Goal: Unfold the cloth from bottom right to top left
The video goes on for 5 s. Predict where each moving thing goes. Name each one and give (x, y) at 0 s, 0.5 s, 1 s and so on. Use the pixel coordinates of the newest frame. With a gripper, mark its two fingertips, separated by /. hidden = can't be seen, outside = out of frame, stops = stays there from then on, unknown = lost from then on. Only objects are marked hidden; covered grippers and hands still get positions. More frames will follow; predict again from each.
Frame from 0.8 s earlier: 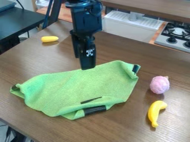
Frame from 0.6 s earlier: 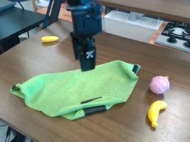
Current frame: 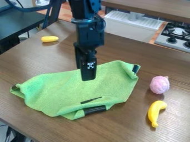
green cloth: (79, 90) (79, 90) (79, 90) (79, 90) (79, 90) (79, 90) (79, 90) (79, 85) (77, 79) (76, 77) (76, 78)
robot gripper: (88, 79)/(80, 68) (96, 94)/(88, 80) (98, 101)/(91, 86) (97, 105)/(92, 95) (94, 106)/(92, 101) (90, 92)/(89, 89) (85, 73)/(84, 70) (82, 58)/(81, 55) (78, 47)/(77, 45) (75, 43)/(74, 41) (73, 43)/(72, 41)

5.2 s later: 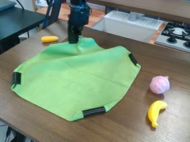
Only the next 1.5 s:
green cloth: (76, 77) (76, 75) (77, 74) (77, 76)
robot gripper: (73, 43)/(72, 41) (75, 38)/(74, 35) (75, 37)/(73, 34) (72, 45)/(69, 38)

